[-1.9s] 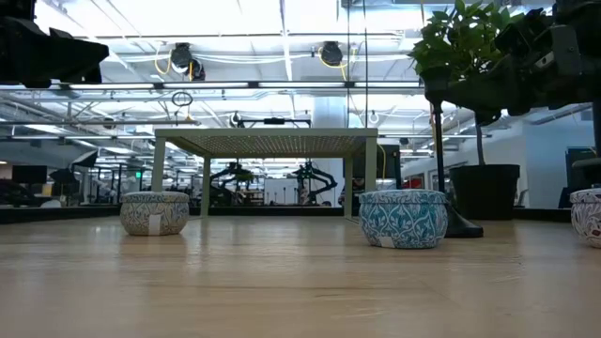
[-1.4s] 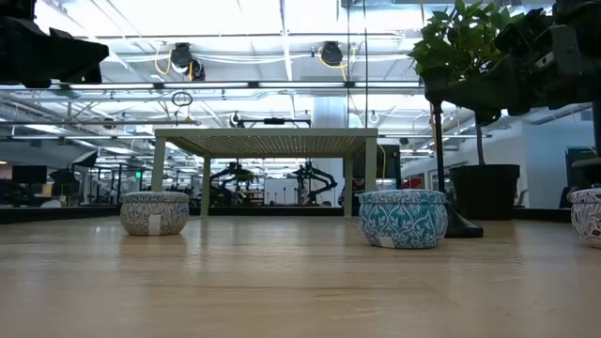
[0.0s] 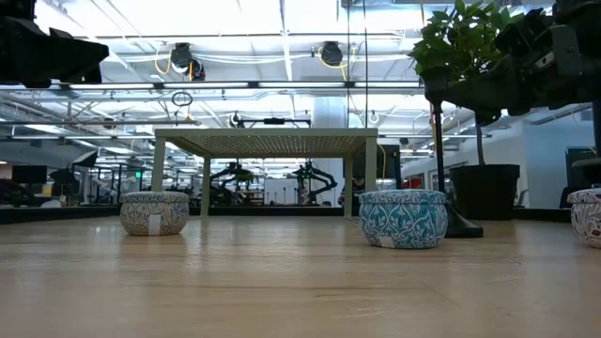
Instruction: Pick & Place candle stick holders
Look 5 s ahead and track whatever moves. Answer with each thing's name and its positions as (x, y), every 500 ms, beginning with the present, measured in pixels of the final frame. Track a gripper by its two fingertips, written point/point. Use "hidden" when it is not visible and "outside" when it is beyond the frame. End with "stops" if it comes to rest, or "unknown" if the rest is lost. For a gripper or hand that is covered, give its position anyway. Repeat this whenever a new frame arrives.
black candlestick holder: (440, 153) (440, 153) (440, 153) (440, 153) (440, 153) (440, 153) (443, 143) (437, 108) (392, 79) (337, 54) (332, 86)
robot's left gripper: (106, 53)/(100, 52) (106, 53)/(100, 53) (106, 50)/(100, 49) (113, 27)/(109, 24) (124, 41)/(111, 31) (131, 48)/(117, 35) stops
robot's right gripper: (450, 106)/(450, 106) (450, 106)/(450, 106) (447, 85)/(447, 85) (473, 85)/(458, 96) (484, 105)/(454, 128) (447, 133)/(424, 148) (428, 141)/(425, 143) (423, 90)/(421, 91) (366, 39)/(365, 41) (321, 25)/(321, 26) (333, 81)/(334, 81)

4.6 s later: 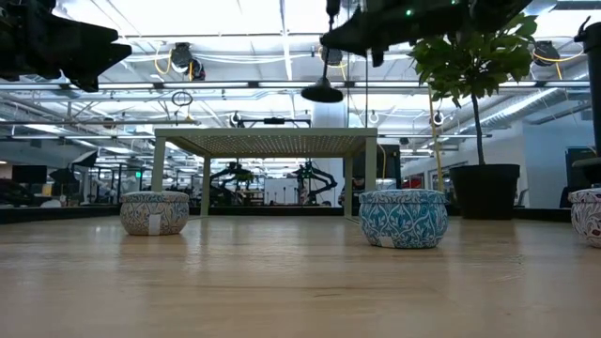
black candlestick holder: (326, 49) (333, 95) (333, 100) stops
black candlestick holder: hidden hidden hidden hidden hidden hidden hidden hidden (2, 160) (81, 28) (154, 47)
robot's left gripper: (131, 49)/(117, 36) (131, 48)/(117, 36) (131, 49)/(117, 36) (120, 65)/(97, 53) (58, 112)/(3, 91) (15, 107)/outside outside outside outside outside outside
robot's right gripper: (325, 37)/(325, 38) (330, 87)/(331, 88) (329, 98)/(331, 99) (325, 98)/(334, 102) (321, 103)/(334, 108) (319, 102)/(332, 107) (319, 102)/(332, 107) (320, 105)/(333, 110) (321, 102)/(333, 106) (339, 81)/(350, 87) (347, 91)/(359, 94)

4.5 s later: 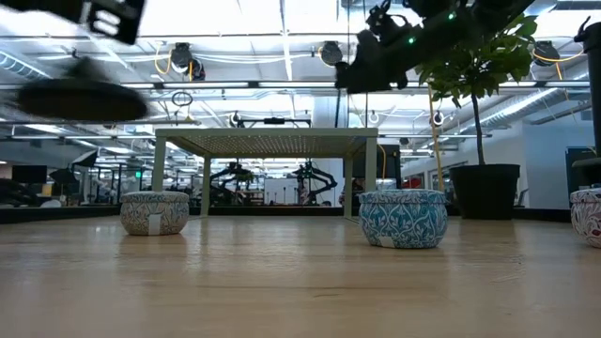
black candlestick holder: (81, 28) (154, 47) (227, 66) (271, 81) (274, 91) (276, 100) stops
robot's left gripper: outside outside (274, 53)/(275, 53) (279, 92)/(279, 91) (280, 104)/(281, 104) (278, 109)/(280, 108) (274, 116)/(276, 115) (271, 119)/(277, 116) (274, 120)/(279, 117) stops
robot's right gripper: (339, 81)/(350, 87) (347, 91)/(359, 94) (345, 116)/(357, 117) (344, 116)/(357, 117) (345, 120)/(356, 120) (355, 88)/(358, 94) (449, 43)/(421, 61) outside/(587, 28) outside outside outside

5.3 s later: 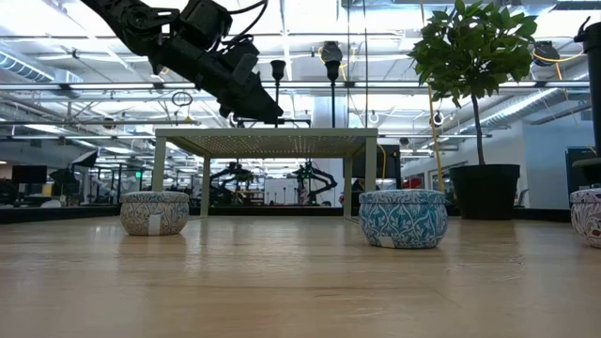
black candlestick holder: hidden hidden hidden (492, 45) (335, 54) (332, 54) (331, 54) (319, 55) (247, 24) (202, 34) (217, 81)
robot's left gripper: (277, 119)/(282, 114) (277, 119)/(282, 114) (275, 116)/(281, 110) (247, 77)/(249, 67) (272, 55)/(267, 37) (344, 63)/(348, 45) (350, 57)/(350, 55) (347, 59)/(347, 58) (273, 11)/(273, 10) (214, 42)/(214, 41) (226, 87)/(227, 86)
robot's right gripper: outside outside outside outside (337, 27)/(337, 28) (330, 30)/(329, 31) (330, 32)/(329, 33) (332, 35)/(330, 45) (336, 57)/(338, 69) stops

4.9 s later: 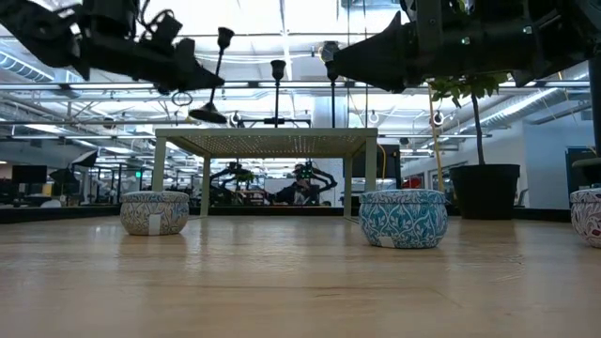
black candlestick holder: (215, 76) (225, 101) (222, 102) (219, 103) stops
robot's left gripper: (224, 81)/(225, 81) (234, 109)/(235, 108) (232, 117)/(234, 116) (227, 123)/(235, 121) (214, 109)/(224, 108) (207, 87)/(214, 83) (210, 82)/(215, 77) (209, 82)/(215, 77) (209, 83)/(214, 78) (208, 89)/(213, 85) (208, 88)/(213, 84)
robot's right gripper: (336, 57)/(338, 69) (336, 60)/(338, 71) (337, 65)/(339, 76) (352, 53)/(340, 78) (393, 83)/(366, 113) (393, 133)/(367, 157) (410, 189)/(377, 206) (414, 193)/(377, 207) (393, 136)/(356, 158) (430, 128)/(370, 159) (432, 138)/(368, 156)

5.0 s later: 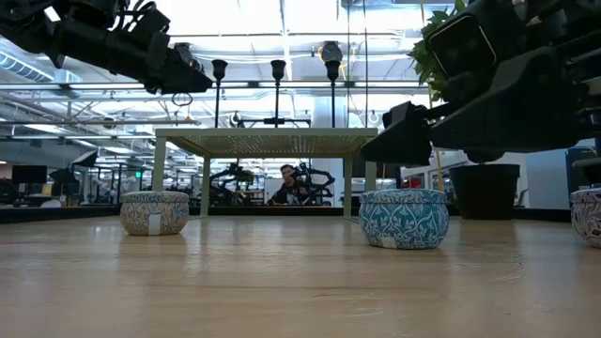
blue patterned candle tin: (404, 220) (404, 220) (404, 220) (406, 220) (407, 220) (405, 220) (405, 220) (403, 220) (393, 207) (367, 150) (350, 110)
robot's left gripper: (208, 88)/(213, 84) (208, 88)/(213, 84) (208, 88)/(213, 84) (208, 88)/(213, 84) (208, 88)/(213, 84) (208, 88)/(213, 84) (208, 88)/(213, 84) (208, 92)/(214, 83) (218, 104)/(218, 90) stops
robot's right gripper: (432, 138)/(368, 156) (417, 145)/(363, 160) (398, 161)/(359, 169) (424, 183)/(369, 190) (428, 226)/(371, 220) (403, 246)/(356, 236) (402, 246)/(356, 236) (401, 243)/(356, 236) (388, 240)/(358, 235) (349, 176)/(332, 182) (327, 97)/(327, 106)

